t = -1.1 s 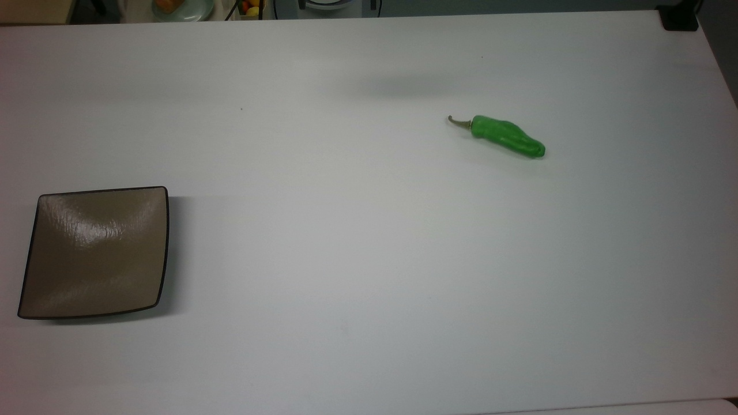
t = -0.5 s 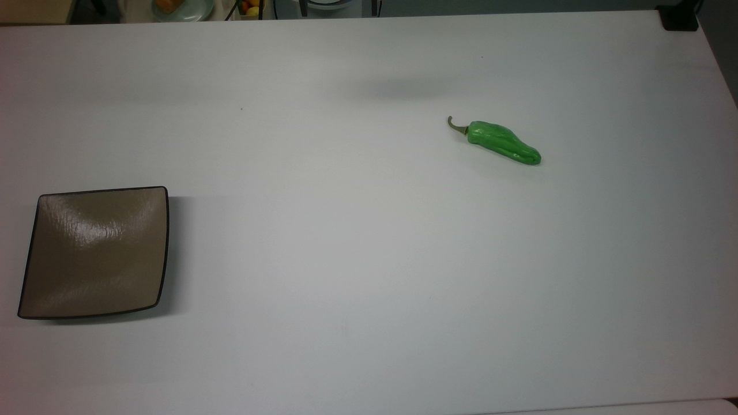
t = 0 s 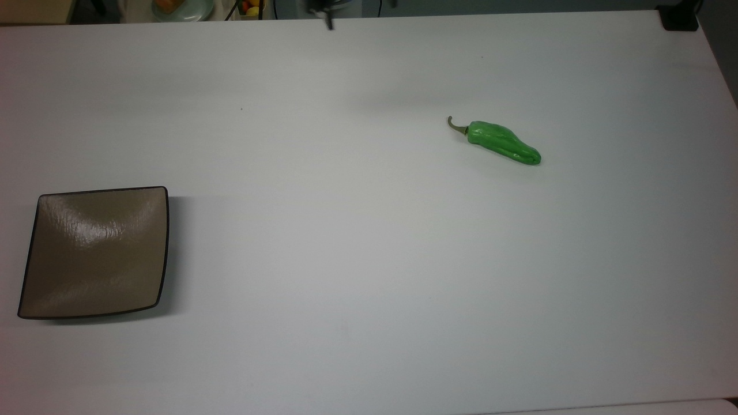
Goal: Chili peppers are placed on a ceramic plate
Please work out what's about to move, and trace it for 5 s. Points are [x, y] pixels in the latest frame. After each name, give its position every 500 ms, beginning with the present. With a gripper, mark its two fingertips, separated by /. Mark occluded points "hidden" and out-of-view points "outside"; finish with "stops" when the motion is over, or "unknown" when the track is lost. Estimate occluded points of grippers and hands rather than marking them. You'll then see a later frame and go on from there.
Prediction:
green chili pepper: [499, 141] [499, 141] [499, 141] [499, 141] [499, 141] [499, 141] [500, 141] [501, 140] [494, 130] [457, 110] [380, 92]
gripper: [331, 24]/[389, 4] [420, 38]/[463, 7] [466, 101]/[500, 68] [494, 133]/[523, 100] [492, 147]/[518, 114] [491, 151]/[511, 124] [493, 148]/[508, 129] [498, 145]/[509, 131] [496, 140]/[508, 126] [455, 105]/[471, 92] [363, 87]/[387, 77]

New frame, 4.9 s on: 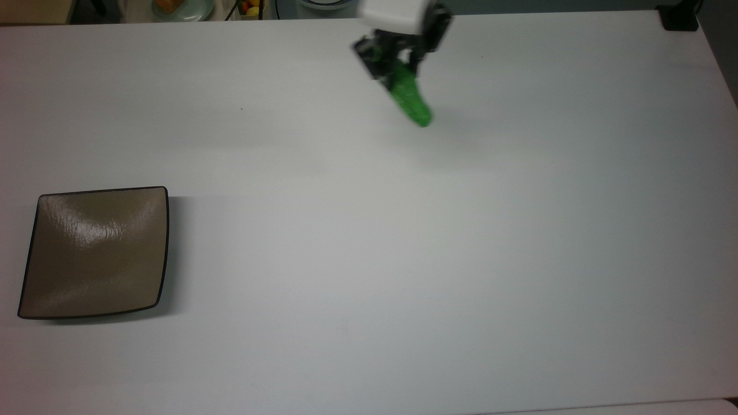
green chili pepper: [404, 91] [304, 98] [194, 141] [113, 193] [82, 229] [84, 248] [95, 259] [97, 260] [106, 254] stops
gripper: [389, 84]/[411, 74] [287, 94]/[313, 86] [183, 138]/[211, 135] [96, 191]/[125, 192] [71, 222]/[98, 224] [75, 244]/[102, 246] [87, 253]/[113, 255] [90, 254]/[115, 256] [80, 250]/[123, 256] [59, 238]/[119, 246] [99, 102]/[166, 103]

